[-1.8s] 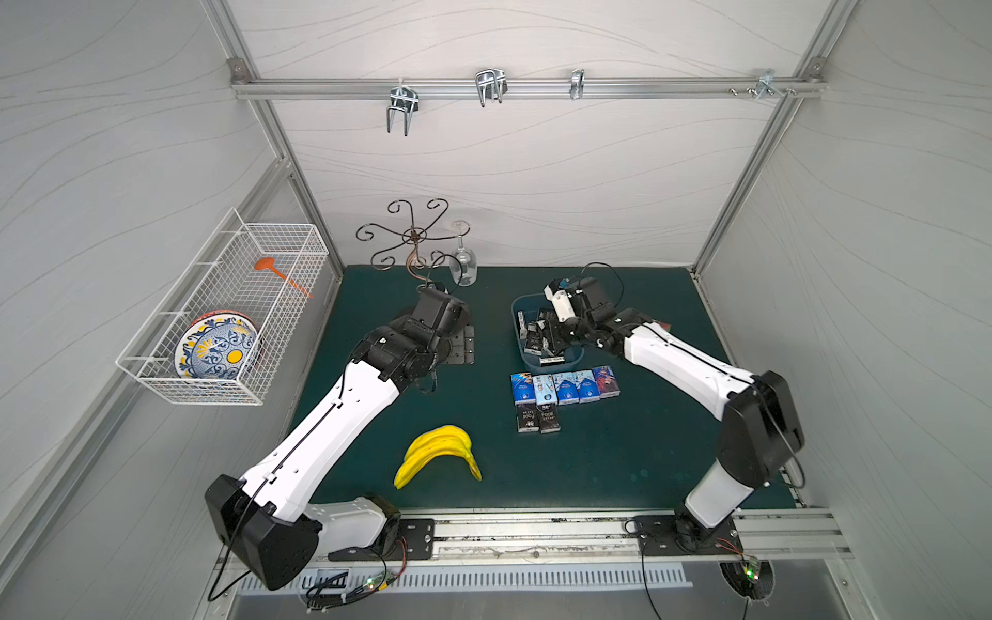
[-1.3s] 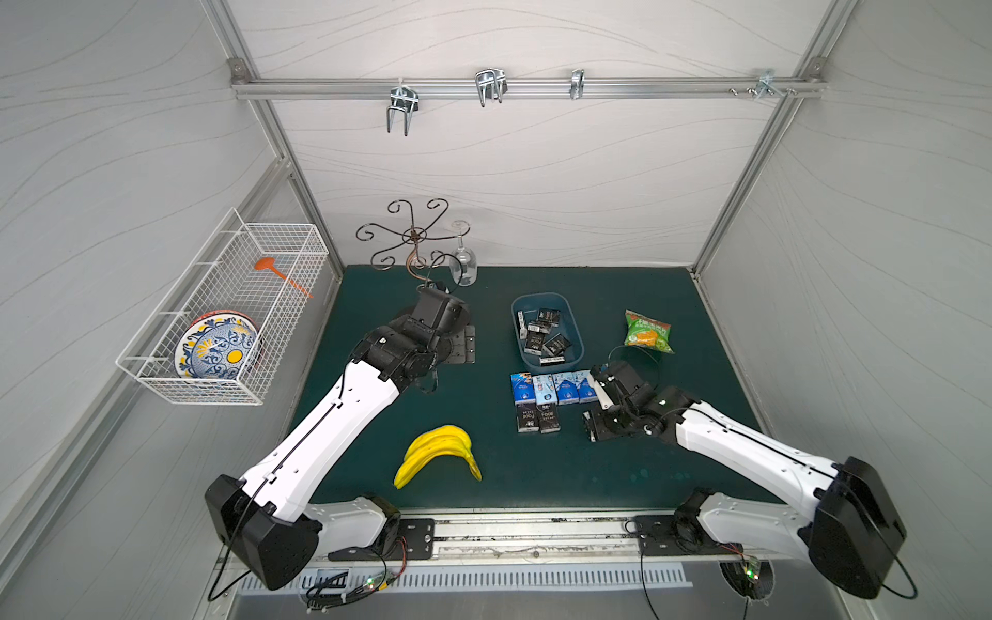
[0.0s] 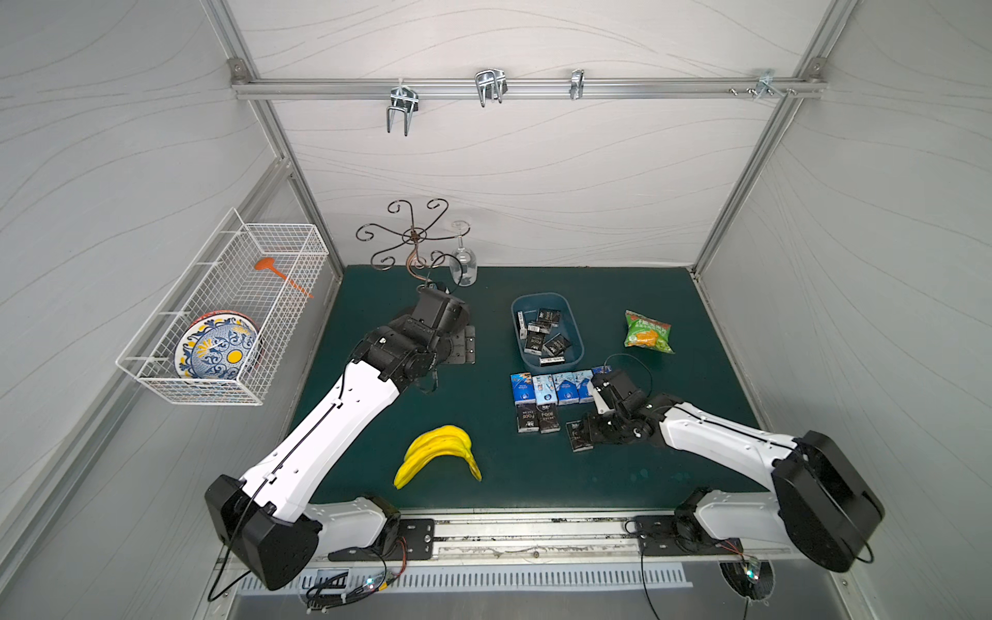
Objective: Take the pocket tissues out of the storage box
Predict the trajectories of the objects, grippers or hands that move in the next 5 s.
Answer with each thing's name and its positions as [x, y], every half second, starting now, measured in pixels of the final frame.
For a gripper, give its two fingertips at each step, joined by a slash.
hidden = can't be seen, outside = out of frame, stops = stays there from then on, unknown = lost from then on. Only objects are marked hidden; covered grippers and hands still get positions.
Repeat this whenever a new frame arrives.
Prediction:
black pocket tissue pack: [580, 436] [575, 429] [569, 417] stops
right gripper: [587, 439]/[584, 426] [580, 431]/[577, 420] [573, 419]/[572, 408] [577, 419]/[575, 408] [586, 417]/[584, 405] [578, 420]/[577, 409] [584, 419]/[583, 406] [567, 392]/[565, 380] [550, 366]/[547, 354] [533, 339]/[529, 329] [535, 337]/[530, 327]

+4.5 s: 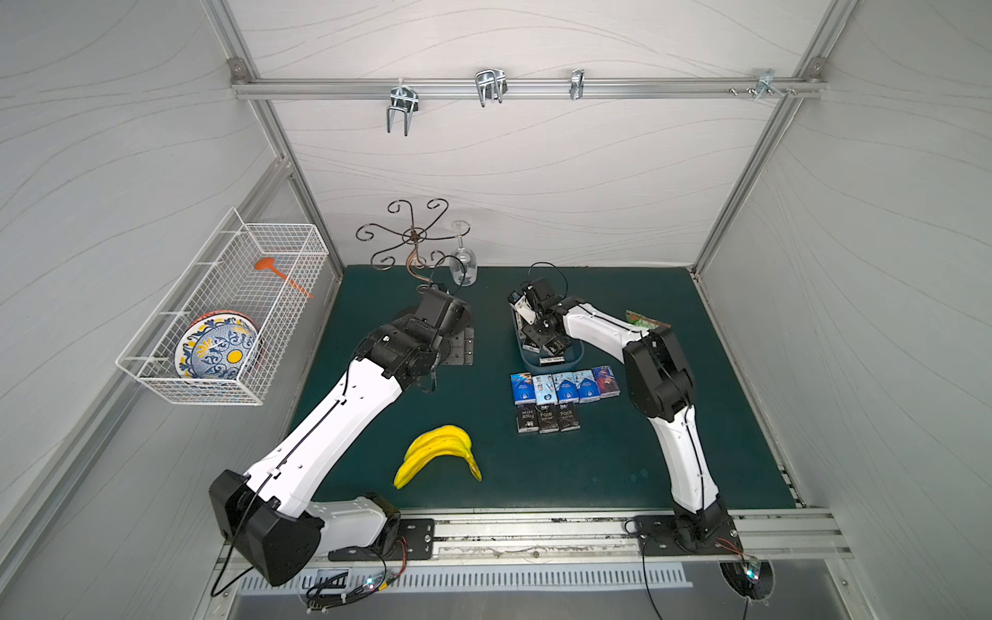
black pocket tissue pack: [535, 329] [535, 329] [535, 329] [535, 329] [536, 328] [544, 320] [568, 334] [588, 377] [591, 394] [594, 410] [595, 420]
right gripper: [533, 339]/[529, 329] [535, 337]/[530, 327] [536, 335]/[531, 326] [538, 333]/[532, 324] [540, 332]/[534, 323] [548, 325]/[542, 316] [572, 339]/[566, 330] [591, 383]/[587, 372] [592, 398]/[588, 387] [593, 414]/[590, 402] [595, 422]/[592, 410]

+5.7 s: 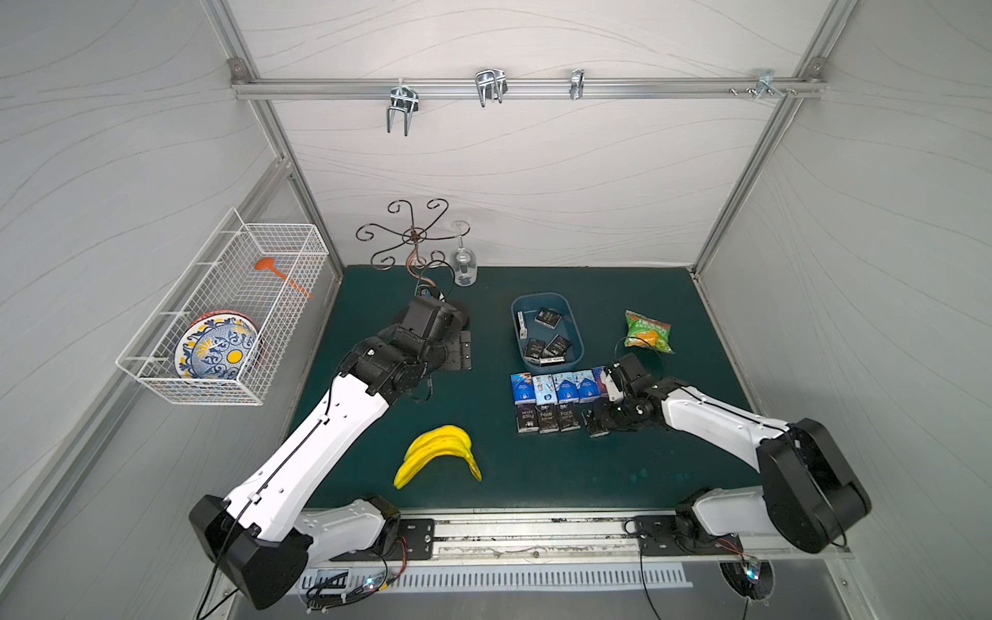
right gripper: [601, 423]/[597, 411] [601, 420]/[598, 408] [603, 423]/[600, 411] [598, 422]/[595, 409] [595, 419]/[593, 407] [594, 417]/[592, 406] [591, 415]/[589, 405] [592, 414]/[590, 402] [601, 409]/[599, 396] [608, 397]/[605, 384] [601, 387]/[598, 374]

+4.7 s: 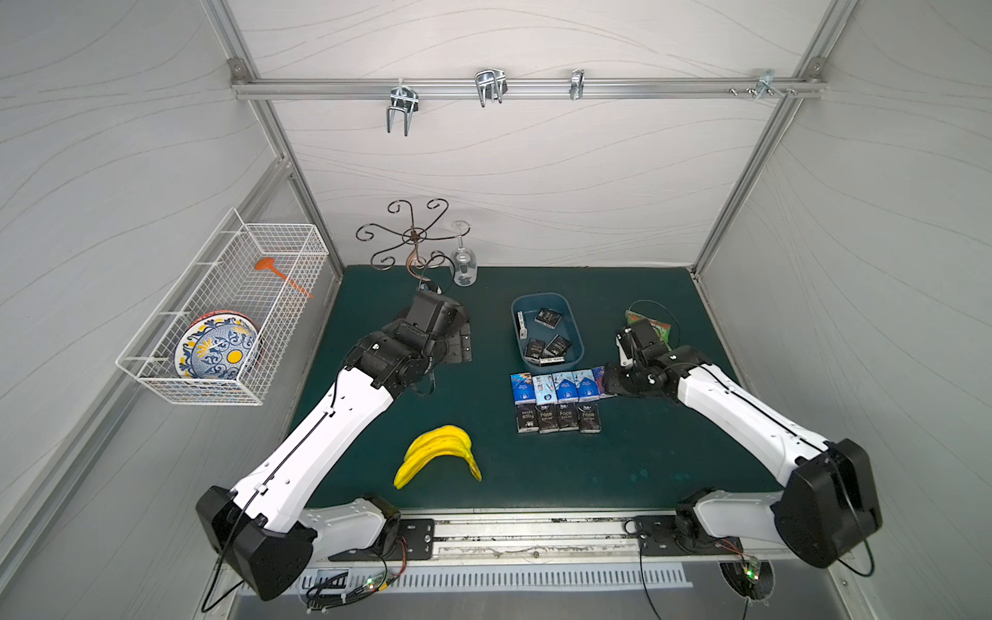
black pocket tissue pack: [547, 318] [547, 318] [547, 318] [547, 318] [547, 318] [547, 318] [546, 316] [544, 313] [543, 311] [581, 338] [622, 402]
right gripper: [608, 391]/[605, 378] [597, 384]/[594, 372] [593, 377]/[591, 364] [585, 361]/[583, 349] [571, 346]/[568, 333] [556, 330]/[553, 318] [551, 324]/[547, 312] [549, 321]/[544, 309] [546, 317]/[540, 306] [584, 345]/[579, 333] [625, 407]/[621, 395]

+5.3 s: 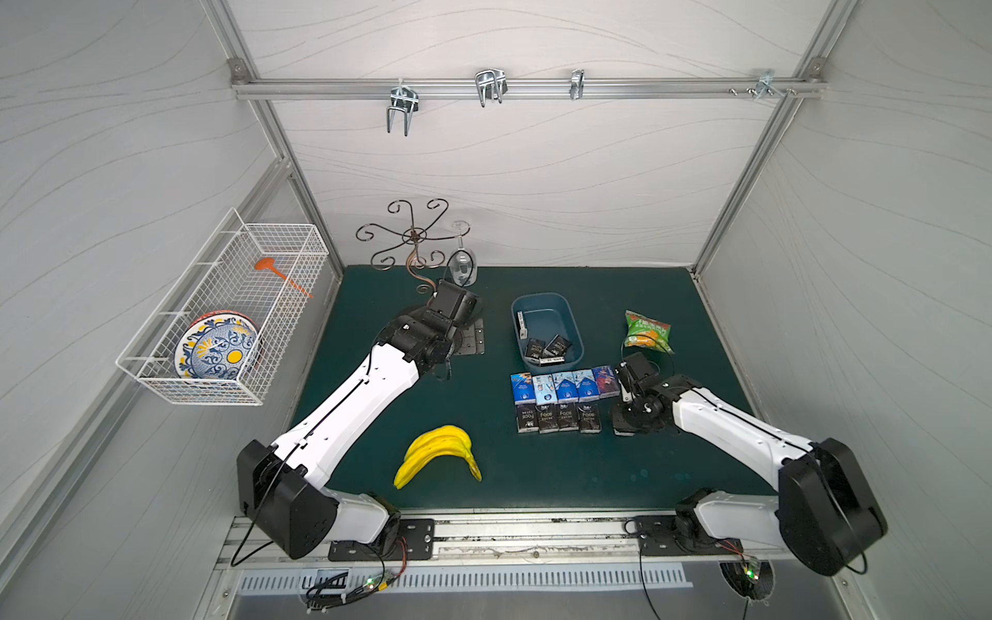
right gripper: [626, 425]/[622, 412] [623, 422]/[619, 409] [627, 423]/[623, 412] [619, 419]/[615, 408] [611, 416]/[608, 405] [611, 413]/[608, 402] [611, 412]/[608, 401] [606, 428]/[602, 416] [592, 438]/[588, 425] [584, 436]/[581, 424] [582, 431]/[579, 419]

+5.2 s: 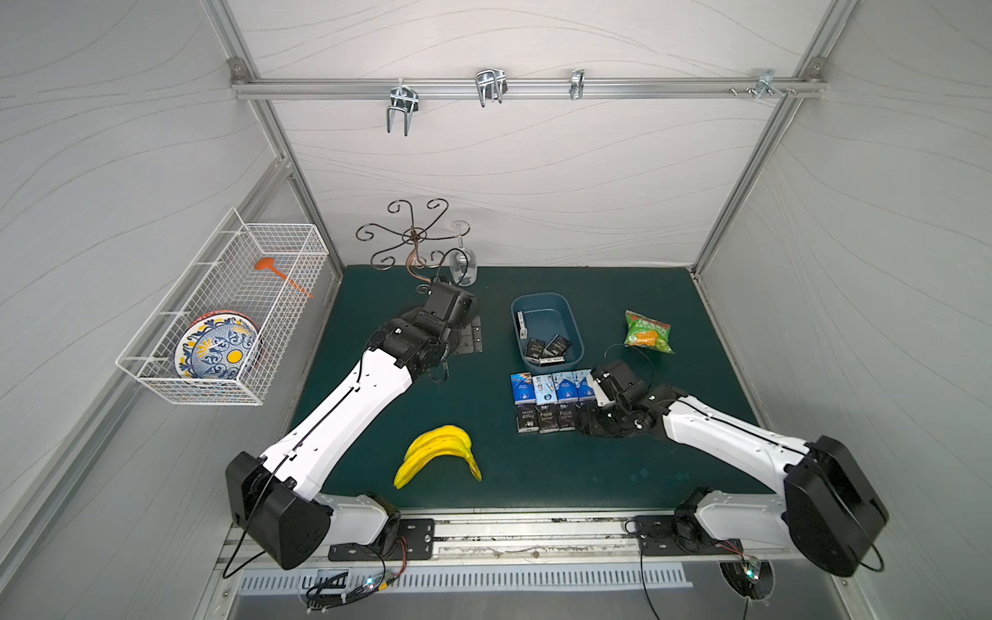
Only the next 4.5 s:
right gripper: [581, 429]/[578, 417] [577, 405]/[573, 393] [556, 358]/[551, 346] [538, 327]/[535, 316] [529, 321]/[527, 310] [521, 326]/[519, 315] [515, 326]/[514, 315] [522, 329]/[519, 318] stops

